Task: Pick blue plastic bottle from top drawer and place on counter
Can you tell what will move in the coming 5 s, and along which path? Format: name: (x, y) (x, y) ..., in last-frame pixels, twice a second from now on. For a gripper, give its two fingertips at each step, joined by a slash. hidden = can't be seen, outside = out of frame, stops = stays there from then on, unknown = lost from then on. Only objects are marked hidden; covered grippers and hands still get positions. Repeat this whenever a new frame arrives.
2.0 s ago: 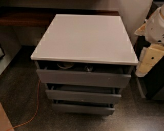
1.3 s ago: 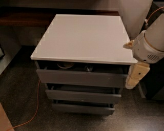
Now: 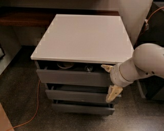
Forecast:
clear plastic bottle with blue label: (88, 64) (88, 64) (88, 64) (88, 64) (88, 64) (88, 64) (88, 64) (88, 66) (88, 71) (88, 75) (88, 77)
gray drawer: (84, 74) (84, 74) (84, 74) (84, 74) (84, 74) (84, 74) (84, 74) (83, 76) (83, 80) (83, 83) (83, 85)
white paper bowl: (66, 62) (66, 62) (66, 62) (66, 62) (66, 62) (66, 62) (66, 62) (65, 65) (64, 69) (64, 73) (63, 75)
robot gripper: (101, 66)/(108, 101) (99, 65)/(104, 99) (97, 66)/(102, 99) (95, 67)/(99, 99) (94, 67)/(98, 97) (93, 67)/(96, 94) (93, 69)/(94, 89) (93, 75)/(93, 87) (93, 81)/(93, 91) (94, 86)/(94, 96) (95, 89)/(94, 99)

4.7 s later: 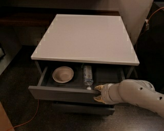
robot gripper: (95, 88)/(94, 98) (95, 89)/(94, 99) (95, 91)/(94, 101) (95, 91)/(94, 101) (95, 91)/(94, 101) (95, 91)/(94, 101) (95, 91)/(94, 101) (97, 89)/(96, 113) (97, 82)/(96, 113) (96, 75)/(96, 108) (95, 73)/(95, 100)

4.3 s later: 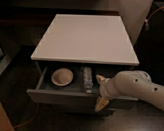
clear plastic bottle with blue label: (88, 79) (88, 79) (88, 79) (88, 79) (88, 79) (88, 79) (88, 80) (88, 82) (88, 84) (87, 87) (87, 91)
gray drawer: (82, 86) (82, 86) (82, 86) (82, 86) (82, 86) (82, 87) (82, 87) (82, 88) (82, 90) (82, 93) (81, 95)
white paper bowl: (62, 77) (62, 77) (62, 77) (62, 77) (62, 77) (62, 77) (62, 78) (62, 79) (61, 82) (60, 85) (59, 88)
green can: (83, 63) (83, 63) (83, 63) (83, 63) (83, 63) (83, 63) (83, 64) (83, 65) (83, 67) (82, 69) (82, 72)
robot gripper: (97, 76)/(96, 110) (95, 73)/(95, 103) (94, 71)/(94, 96) (92, 72)/(93, 87) (91, 77)/(92, 84) (92, 82)/(92, 86) (93, 87)/(93, 90) (94, 91)/(94, 94) (95, 95)/(95, 98) (95, 99)/(96, 103) (96, 103)/(96, 107)

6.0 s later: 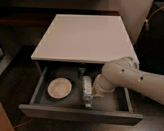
clear plastic bottle with blue label: (87, 91) (87, 91) (87, 91) (87, 91) (87, 91) (87, 91) (88, 92) (87, 91) (87, 91) (85, 90) (83, 90)
robot gripper: (92, 92)/(93, 95) (88, 81)/(96, 95) (81, 73)/(104, 100) (78, 79)/(105, 98) (75, 82)/(104, 96) (78, 84)/(102, 96) (82, 88)/(95, 94) (83, 86)/(94, 94) (83, 85)/(92, 95) (83, 84)/(91, 95) (81, 84)/(89, 97)

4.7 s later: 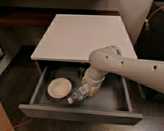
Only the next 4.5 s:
clear plastic bottle with blue label: (85, 90) (83, 89) (82, 87) (83, 80) (83, 74) (85, 66) (88, 54) (91, 49) (93, 46) (93, 46)
robot gripper: (83, 84)/(90, 96) (81, 82)/(89, 96) (81, 79)/(89, 94) (82, 72)/(89, 88) (83, 65)/(89, 81) (85, 58)/(90, 73) (88, 48)/(94, 62) (91, 43)/(95, 56) (93, 42)/(96, 53) (94, 41)/(96, 53)

